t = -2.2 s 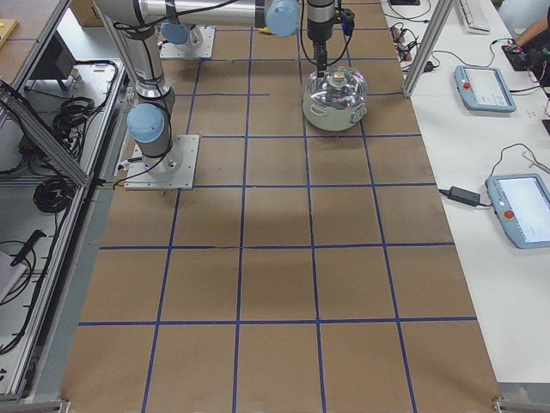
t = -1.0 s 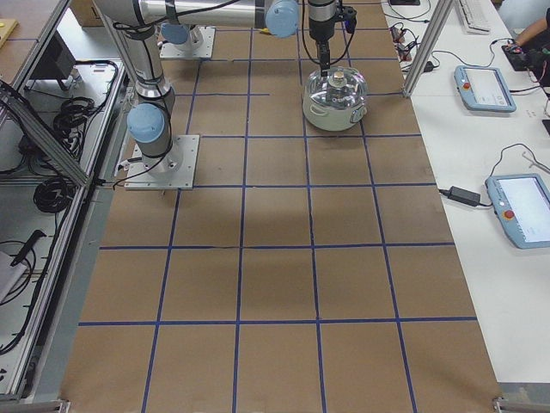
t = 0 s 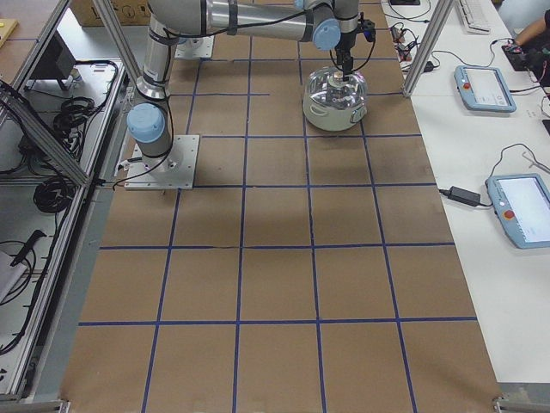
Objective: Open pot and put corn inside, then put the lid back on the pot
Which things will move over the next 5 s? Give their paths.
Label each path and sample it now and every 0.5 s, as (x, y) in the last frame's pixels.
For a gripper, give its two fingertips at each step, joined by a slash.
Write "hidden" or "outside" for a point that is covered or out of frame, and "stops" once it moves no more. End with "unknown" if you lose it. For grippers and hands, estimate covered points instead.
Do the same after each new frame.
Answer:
glass pot lid: (336, 86) (336, 86) (336, 86) (336, 86) (337, 85) (335, 82) (329, 72) (315, 78) (301, 86) (299, 89) (298, 91)
robot's left gripper: outside outside outside outside outside outside outside outside/(290, 8) (287, 9)/(285, 18) (285, 20)/(284, 29) (283, 27)/(282, 33)
robot's right gripper: (339, 66)/(345, 80) (338, 68)/(343, 83) (336, 68)/(342, 82) (336, 71)/(341, 84) (338, 75)/(341, 83) (335, 70)/(338, 77) (328, 58)/(332, 66) (312, 65)/(315, 74) (304, 70)/(307, 79) (303, 74)/(306, 84) (302, 76)/(304, 85)

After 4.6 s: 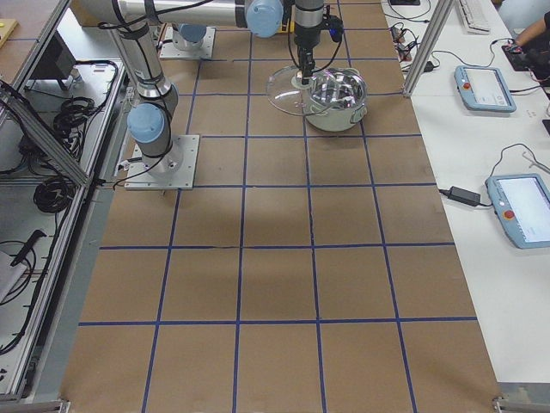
glass pot lid: (299, 89) (297, 91) (298, 93) (299, 96) (302, 104) (303, 107) (303, 108) (303, 108) (311, 101) (326, 87) (335, 79)
yellow corn cob: (277, 28) (277, 28) (280, 23) (288, 22) (310, 34) (328, 55) (337, 74) (336, 89) (336, 96) stops
robot's left gripper: (285, 21)/(284, 29) (283, 28)/(282, 32) (287, 23)/(287, 26) (302, 19)/(302, 22) (321, 32)/(321, 35) (338, 56)/(339, 59) (343, 72)/(344, 76) (339, 73)/(342, 85) (335, 53)/(336, 66) (319, 18)/(319, 29) outside
robot's right gripper: (303, 75)/(305, 84) (302, 76)/(304, 85) (302, 77)/(305, 86) (303, 81)/(305, 90) (304, 90)/(306, 100) (304, 93)/(306, 103) (305, 93)/(306, 104) (305, 94)/(306, 104) (309, 91)/(310, 101) (325, 69)/(328, 78) (339, 65)/(343, 73)

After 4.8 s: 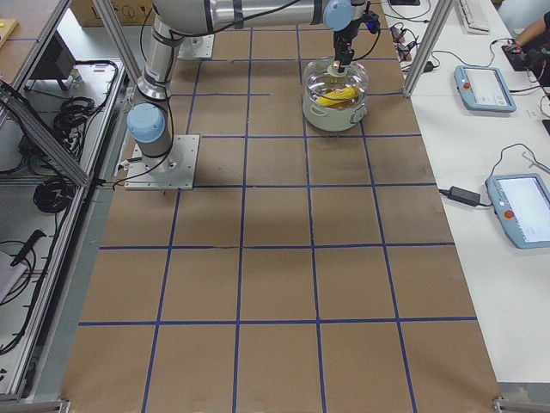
robot's left gripper: outside/(306, 4) outside outside outside outside outside outside outside outside outside outside
robot's right gripper: (337, 65)/(341, 72) (339, 67)/(343, 75) (338, 71)/(342, 79) (337, 73)/(341, 80) (338, 73)/(342, 81) (338, 73)/(342, 81) (339, 72)/(344, 81) (337, 65)/(343, 76) (317, 58)/(321, 70) (306, 63)/(309, 79) (303, 63)/(304, 80)

